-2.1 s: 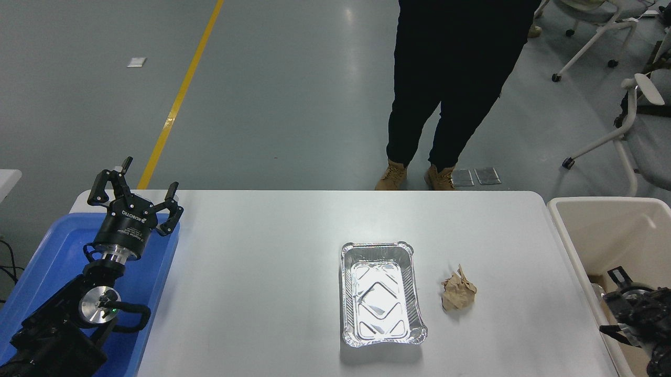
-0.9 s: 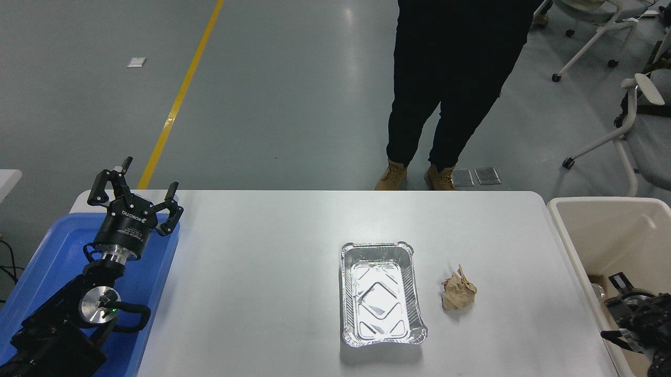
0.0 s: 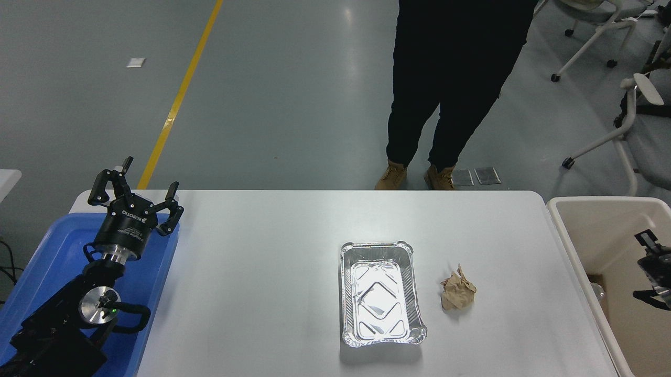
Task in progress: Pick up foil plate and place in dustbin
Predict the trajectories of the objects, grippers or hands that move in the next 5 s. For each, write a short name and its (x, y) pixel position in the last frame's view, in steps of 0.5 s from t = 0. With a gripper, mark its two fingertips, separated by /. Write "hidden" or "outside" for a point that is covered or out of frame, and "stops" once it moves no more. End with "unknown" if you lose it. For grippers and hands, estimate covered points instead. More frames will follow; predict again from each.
robot's right gripper: (650, 243)/outside outside (612, 136)/(650, 168) (539, 130)/(585, 158) (469, 148)/(526, 160) (425, 188)/(479, 190) (394, 238)/(441, 243) (389, 260)/(430, 269) (401, 275)/(441, 285) (401, 284)/(440, 295) (410, 291)/(410, 291)

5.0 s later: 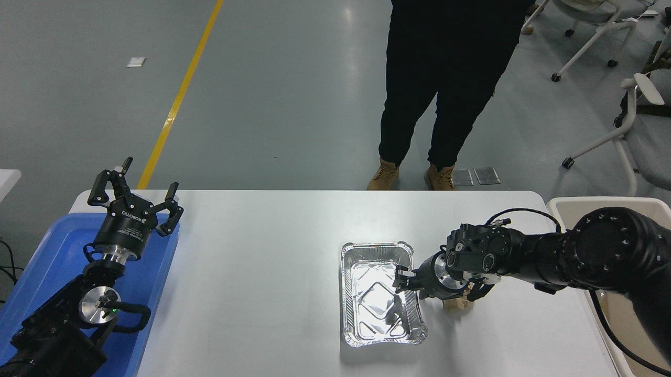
aluminium foil tray: (381, 293) (374, 290) (360, 257) (383, 188) (405, 132) (432, 106) (539, 98) (640, 127) (664, 212) (653, 274) (647, 288)
robot's right gripper: (410, 291)/(411, 291) (404, 288)/(404, 288) (390, 256)/(390, 256) (414, 186)/(414, 186) (439, 135)/(439, 135) (470, 110)/(470, 110) (588, 99)/(588, 99) outside outside outside outside

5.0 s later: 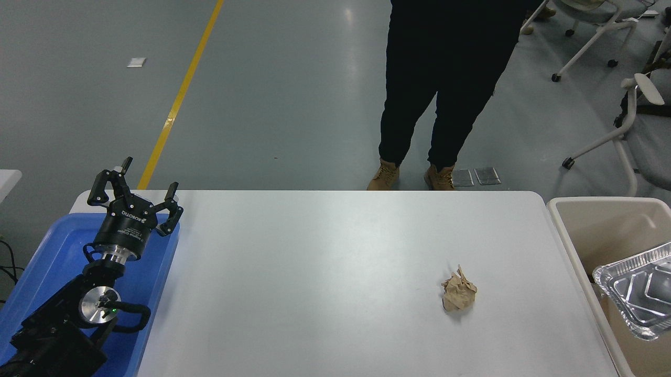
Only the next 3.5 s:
aluminium foil tray: (647, 288) (634, 310) (618, 348) (614, 337) stops
robot's right gripper: outside outside (653, 206)/outside (580, 149)/(615, 177) (524, 137)/(565, 158) (489, 160)/(536, 176) (466, 176)/(518, 186) (450, 195)/(503, 201)

